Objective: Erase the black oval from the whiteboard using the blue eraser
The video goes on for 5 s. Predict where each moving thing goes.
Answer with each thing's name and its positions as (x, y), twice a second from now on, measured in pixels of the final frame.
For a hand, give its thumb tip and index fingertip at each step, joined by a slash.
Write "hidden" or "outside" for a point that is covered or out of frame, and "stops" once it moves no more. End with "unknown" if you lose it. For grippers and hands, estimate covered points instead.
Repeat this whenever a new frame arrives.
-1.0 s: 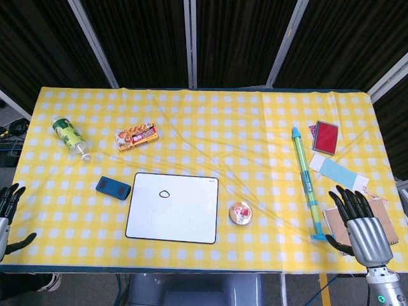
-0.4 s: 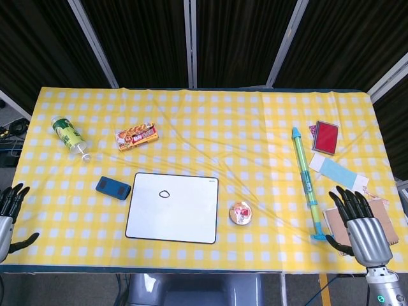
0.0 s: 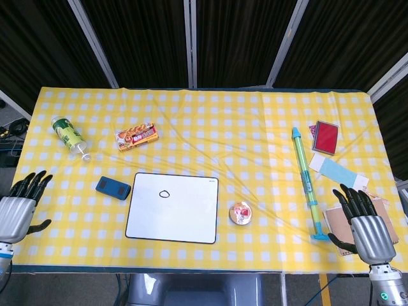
blue eraser: (113, 188) (113, 188) (113, 188) (113, 188) (113, 188) (126, 183) (154, 194) (181, 200) (173, 196) (164, 194) (182, 206)
left robot hand: (50, 221)/(52, 175) (81, 205)/(94, 175) (100, 202)/(113, 177) (107, 202)/(121, 178) (113, 200)/(126, 178) (127, 194)/(136, 173) (155, 205)/(166, 186) (181, 210)/(194, 193) (173, 206)/(185, 188) (164, 205)/(176, 186) (181, 216)/(195, 199)
right robot hand: (329, 234)/(333, 190) (330, 235)/(334, 191) (331, 235)/(337, 190) (333, 234)/(340, 189) (335, 232)/(342, 187) (334, 233)/(341, 188) (335, 233)/(344, 188) (338, 232)/(347, 186) stops

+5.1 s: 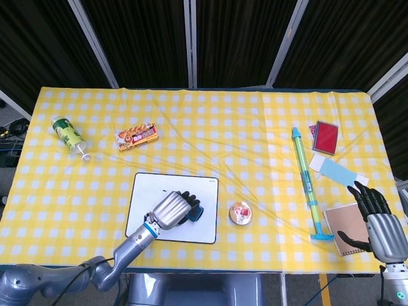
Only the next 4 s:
blue eraser: (187, 208) (163, 193) (161, 188) (191, 201) (176, 191) (164, 187) (168, 190) (148, 185) (105, 193)
left robot hand: (186, 219)/(200, 202) (163, 203)/(175, 185) (162, 198)/(173, 180) (191, 210)/(203, 193) (176, 201)/(189, 183) (165, 197)/(177, 179) (168, 200)/(180, 182) (147, 196)/(159, 177) (105, 205)/(117, 185)
right robot hand: (339, 231)/(348, 187) (337, 233)/(346, 187) (338, 232)/(348, 187) (341, 231)/(353, 186) (340, 233)/(352, 187) (339, 233)/(350, 188) (339, 233)/(350, 188) (337, 234)/(348, 189) (333, 236)/(341, 191)

